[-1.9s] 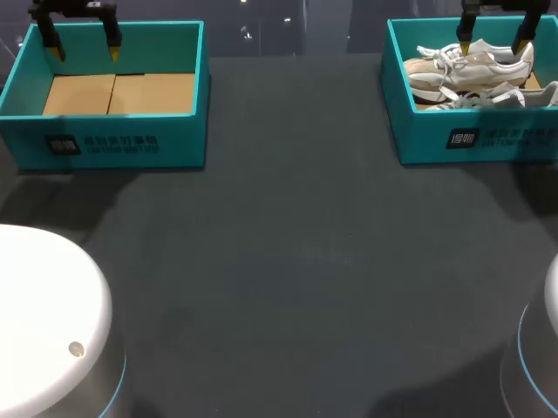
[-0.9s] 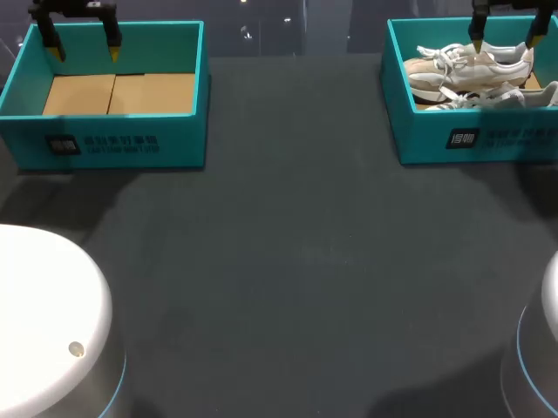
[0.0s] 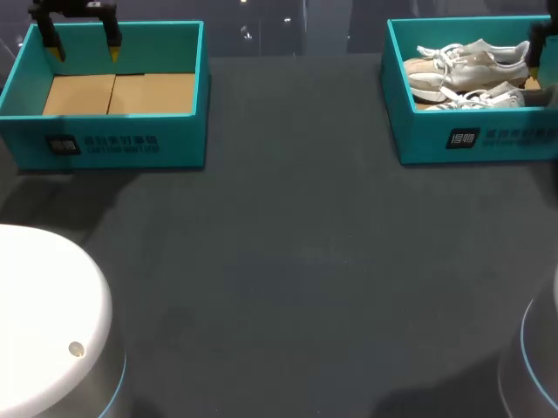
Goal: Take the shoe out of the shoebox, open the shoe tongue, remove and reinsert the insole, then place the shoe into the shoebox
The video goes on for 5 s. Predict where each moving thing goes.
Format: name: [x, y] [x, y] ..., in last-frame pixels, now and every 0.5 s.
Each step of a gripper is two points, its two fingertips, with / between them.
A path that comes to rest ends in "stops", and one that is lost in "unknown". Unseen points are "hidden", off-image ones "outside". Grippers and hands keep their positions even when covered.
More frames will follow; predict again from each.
white sneaker: [491, 110] [491, 110] [491, 110] [491, 110] [491, 104] [492, 85] [487, 75] [474, 81] [460, 87] [450, 108] [416, 167]
robot's right gripper: [534, 79]/outside [536, 94]/outside [535, 106]/outside [538, 114]/outside [550, 113]/[556, 112] outside outside outside [556, 69]/outside [547, 87]/[555, 86] [509, 146]/[516, 145]

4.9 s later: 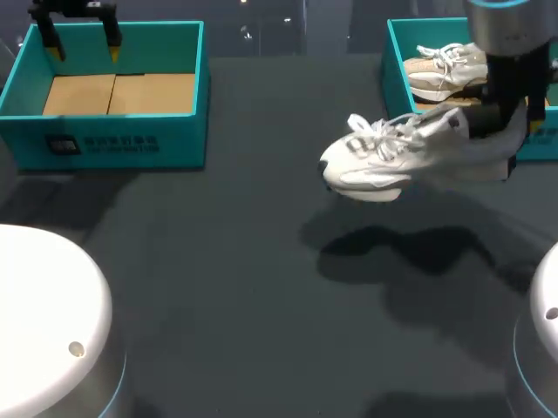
white sneaker: [425, 155] [380, 214] [345, 255] [328, 264] [319, 266] [314, 265] stops
robot's right gripper: [522, 126]/[529, 125] [468, 207]/[475, 206] [429, 236]/[436, 235] [413, 255]/[419, 254] [402, 257]/[408, 257] [395, 259]/[401, 259] [376, 253]/[408, 249] [380, 228]/[431, 211] [426, 229]/[464, 200] [463, 234]/[475, 205] [486, 248]/[474, 215]

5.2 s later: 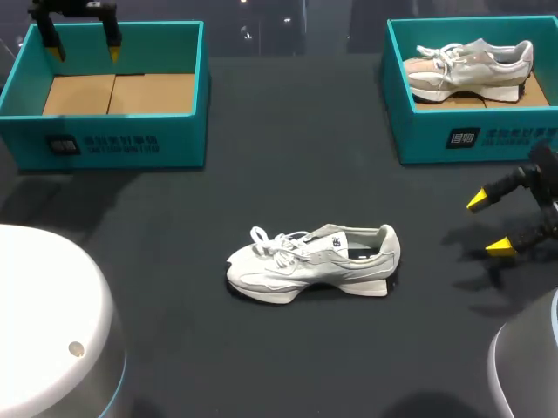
robot's right gripper: [486, 253]/[470, 216] [487, 260]/[472, 218] [474, 273]/[465, 231] [442, 289]/[440, 248] [415, 290]/[417, 250] [398, 287]/[401, 248] [387, 288]/[388, 249] [376, 288]/[377, 250] [366, 286]/[366, 249] [362, 282]/[360, 248] [361, 282]/[359, 248]

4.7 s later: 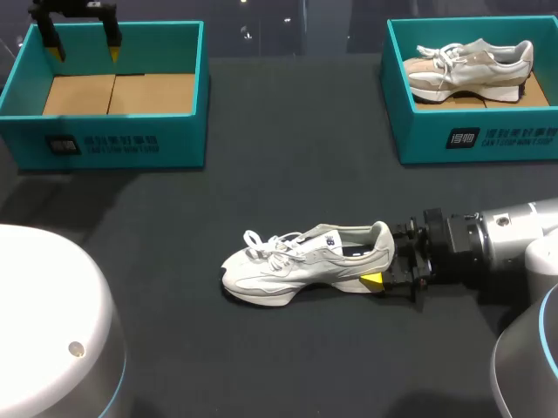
robot's left gripper: [67, 60]/[113, 60] [67, 61]/[114, 60] [130, 84]/[179, 84] [167, 103]/[217, 107] [191, 136]/[243, 140] [247, 182]/[300, 184] [263, 199]/[316, 201] [295, 217]/[345, 218] [302, 230]/[349, 235] [302, 242]/[341, 251] [307, 245]/[328, 252]

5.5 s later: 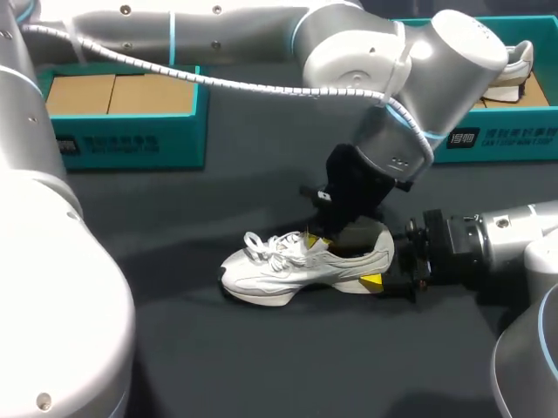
robot's left gripper: [311, 246]/[313, 246] [273, 245]/[275, 245] [244, 260]/[252, 260] [219, 262]/[256, 267] [259, 219]/[300, 220] [301, 201]/[309, 204] [314, 203]/[314, 204] [320, 220]/[320, 220] [327, 229]/[327, 229] [339, 244]/[339, 244] [334, 257]/[334, 257]

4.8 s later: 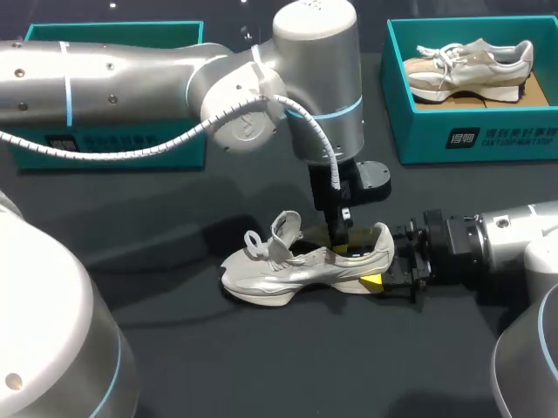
black and blue insole: [310, 266] [310, 266] [310, 266] hidden hidden [311, 260] [312, 255] [312, 252] stops
robot's left gripper: [341, 251]/[341, 252] [323, 269]/[323, 269] [323, 267]/[325, 279] [321, 264]/[323, 277] [320, 266]/[321, 268] [317, 254]/[317, 255] [310, 252]/[310, 253] [308, 250]/[309, 251] [326, 243]/[330, 256] [335, 247]/[336, 252] [327, 246]/[328, 248]

